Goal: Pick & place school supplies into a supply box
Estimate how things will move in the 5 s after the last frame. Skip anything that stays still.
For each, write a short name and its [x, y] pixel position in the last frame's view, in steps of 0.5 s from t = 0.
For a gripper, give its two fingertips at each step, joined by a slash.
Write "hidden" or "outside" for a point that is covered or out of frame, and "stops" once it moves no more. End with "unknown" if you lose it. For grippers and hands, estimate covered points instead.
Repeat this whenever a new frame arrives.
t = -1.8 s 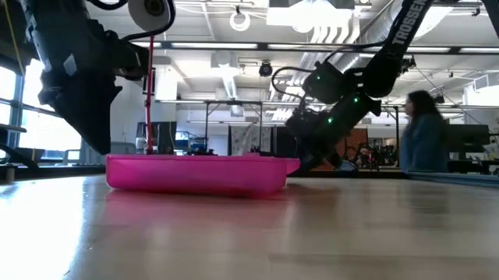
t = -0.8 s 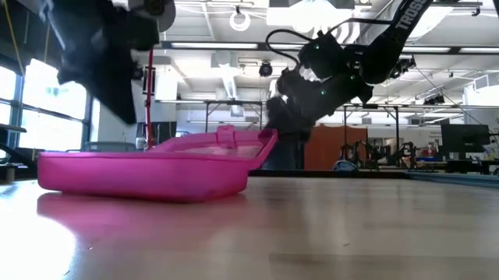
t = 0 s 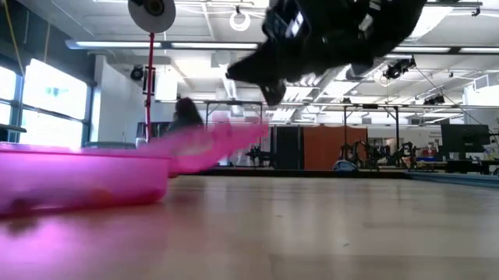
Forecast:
pink plastic supply box: [99, 173] [99, 177] [99, 177] [112, 176] [133, 175] [154, 173] [170, 139] [164, 132] [185, 145] [202, 158] [203, 168]
robot's left gripper: [144, 5]/[144, 5] outside outside outside outside [48, 187]/[48, 187] [78, 182]/[78, 182] [104, 173]/[104, 173] [135, 159]/[136, 158] [105, 135]/[107, 135] [160, 94]/[161, 93]
robot's right gripper: [229, 73]/[229, 73] [231, 74]/[231, 74] [261, 122]/[261, 122] [265, 138]/[265, 138] [259, 171]/[259, 171] [256, 163]/[256, 163] [244, 103]/[244, 103] [225, 84]/[225, 84] [211, 91]/[211, 91] [211, 130]/[211, 130] [214, 151]/[214, 151]

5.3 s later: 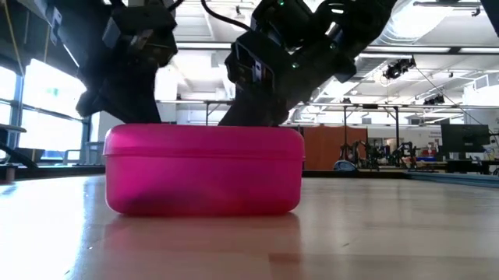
pink plastic supply box: [204, 170] [225, 170] [235, 170] [244, 171] [268, 170] [296, 170] [296, 170] [288, 169] [275, 169] stops
robot's left gripper: [160, 139]/[160, 138] [168, 138]/[169, 138] [188, 93]/[189, 93] [191, 135]/[192, 135] [184, 139]/[185, 139] [184, 139]/[186, 138] [198, 131]/[199, 131] [219, 128]/[221, 127] [218, 128]/[220, 127] [177, 66]/[180, 64] [117, 11]/[115, 6]
robot's right gripper: [219, 157]/[219, 157] [225, 134]/[225, 134] [239, 90]/[239, 90] [221, 134]/[221, 134] [273, 155]/[273, 155] [333, 132]/[333, 132] [366, 110]/[366, 110] [382, 163]/[382, 163] [357, 164]/[357, 164] [385, 106]/[385, 106] [375, 32]/[375, 32]

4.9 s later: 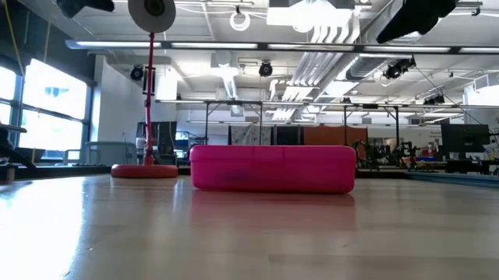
robot's left gripper: [121, 14]/[120, 10] [110, 29]/[106, 24] [109, 52]/[105, 48] [103, 55]/[97, 51] stops
robot's right gripper: [381, 41]/[381, 41] [384, 20]/[384, 20] [384, 45]/[384, 45] [380, 51]/[380, 51] stops

